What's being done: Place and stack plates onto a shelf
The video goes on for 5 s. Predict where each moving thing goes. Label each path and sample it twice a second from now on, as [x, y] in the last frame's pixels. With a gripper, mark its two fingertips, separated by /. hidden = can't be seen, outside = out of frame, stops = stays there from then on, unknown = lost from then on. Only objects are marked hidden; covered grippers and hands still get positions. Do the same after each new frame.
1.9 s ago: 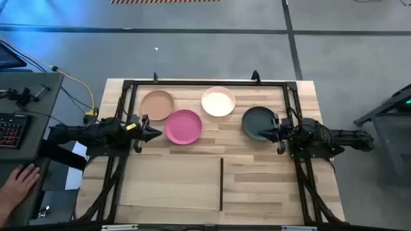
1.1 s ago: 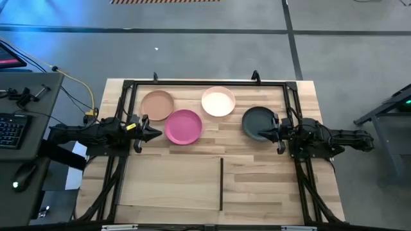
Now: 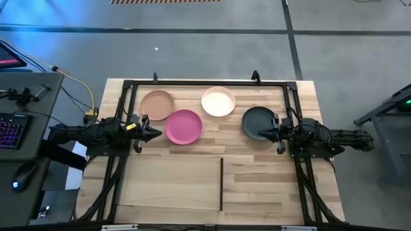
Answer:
dark green plate: [260, 124] [260, 124] [260, 124] [260, 124] [260, 124] [260, 124] [258, 121] [254, 117] [250, 112] [233, 123] [204, 147]
robot's right gripper: [258, 133]/[258, 133] [258, 133]/[258, 133] [258, 133]/[258, 133] [275, 101]/[275, 101] [248, 110]/[251, 110] [265, 133]/[274, 135] [267, 134]/[275, 138] [270, 134]/[273, 135] [269, 120]/[269, 120] [254, 101]/[254, 101] [215, 114]/[215, 114]

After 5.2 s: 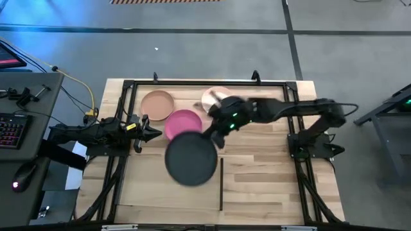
dark green plate: [191, 158] [194, 168] [197, 178] [197, 181] stops
robot's right gripper: [201, 138]/[201, 138] [200, 158]/[200, 158] [205, 160]/[205, 160] [204, 160]/[204, 160] [202, 161]/[203, 159] [207, 147]/[208, 141] [226, 139]/[228, 133] [222, 126]/[225, 121] stops

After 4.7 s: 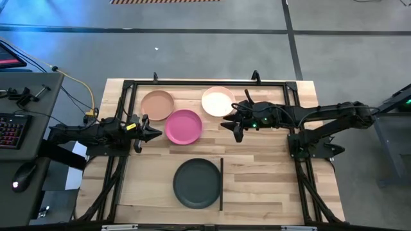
terracotta plate: [157, 105] [157, 105] [157, 105] [157, 105] [157, 105] [157, 105] [157, 105] [157, 105] [156, 101] [156, 93] [158, 114]
robot's left gripper: [162, 133]/[162, 133] [162, 133]/[162, 133] [162, 133]/[162, 133] [152, 112]/[152, 112] [158, 101]/[160, 104] [153, 115]/[158, 118] [157, 115]/[159, 120] [156, 114]/[157, 120] [154, 117]/[155, 120] [153, 101]/[153, 101] [153, 131]/[153, 131]
robot's right gripper: [221, 124]/[223, 119] [222, 128]/[223, 123] [224, 133]/[225, 127] [220, 128]/[221, 123] [219, 121]/[220, 116] stops

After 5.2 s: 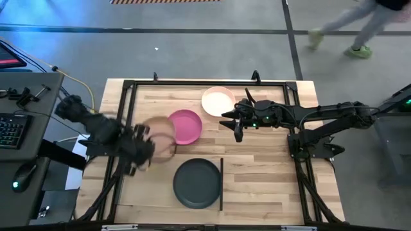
terracotta plate: [155, 139] [149, 162] [152, 176] stops
robot's left gripper: [147, 154]/[147, 154] [138, 181]/[138, 181] [142, 197]/[141, 198] [141, 196]/[139, 203] [165, 132]/[165, 140] [173, 105]/[173, 111] [172, 102]/[171, 108] [172, 101]/[172, 107] [172, 99]/[172, 105] [167, 97]/[167, 103] [167, 96]/[168, 103]
robot's right gripper: [220, 122]/[222, 116] [220, 118]/[222, 113] [220, 119]/[223, 113] [220, 119]/[223, 113] [220, 118]/[222, 113] [220, 118]/[222, 113] [225, 97]/[230, 96] [231, 108]/[236, 108] [230, 107]/[233, 108] [236, 99]/[236, 99] [234, 95]/[234, 95]

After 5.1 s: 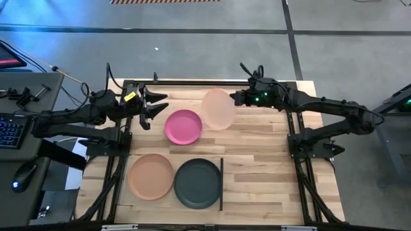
cream plate: [218, 109] [230, 125] [230, 128] stops
magenta plate: [184, 127] [184, 127] [184, 127] [184, 127] [184, 127] [184, 127] [182, 127] [177, 128] [171, 130] [167, 130] [167, 130]
robot's left gripper: [167, 96]/[168, 103] [159, 92]/[160, 99] [169, 95]/[170, 100] [200, 112]/[200, 112] [213, 118]/[213, 118] [213, 123]/[213, 123] [211, 124]/[211, 124] [210, 124]/[210, 124] [209, 125]/[209, 125] [210, 126]/[210, 126] [210, 129]/[210, 129]
robot's right gripper: [230, 95]/[230, 95] [233, 99]/[233, 99] [249, 117]/[249, 117] [256, 130]/[256, 130] [251, 133]/[251, 133] [246, 138]/[246, 138] [243, 137]/[243, 137] [236, 134]/[236, 134] [244, 127]/[244, 127] [251, 127]/[251, 127] [244, 130]/[244, 130]

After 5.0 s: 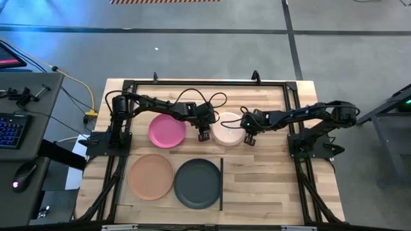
cream plate: [229, 128] [228, 126] [235, 123] [244, 121] [254, 119] [255, 118] [255, 118] [254, 118] [244, 110] [227, 96] [180, 139]
robot's left gripper: [210, 129]/[210, 129] [209, 129]/[209, 129] [213, 128]/[213, 128] [220, 129]/[220, 129] [211, 99]/[211, 99] [179, 92]/[179, 92] [171, 91]/[171, 91] [170, 93]/[170, 93] [154, 92]/[154, 92] [154, 90]/[154, 90] [153, 87]/[153, 87]
robot's right gripper: [244, 130]/[244, 130] [243, 126]/[243, 126] [238, 118]/[238, 118] [233, 121]/[233, 121] [244, 109]/[244, 109] [264, 113]/[272, 112] [267, 121]/[274, 123] [269, 123]/[270, 123] [265, 109]/[265, 109] [245, 92]/[245, 92] [196, 124]/[196, 124]

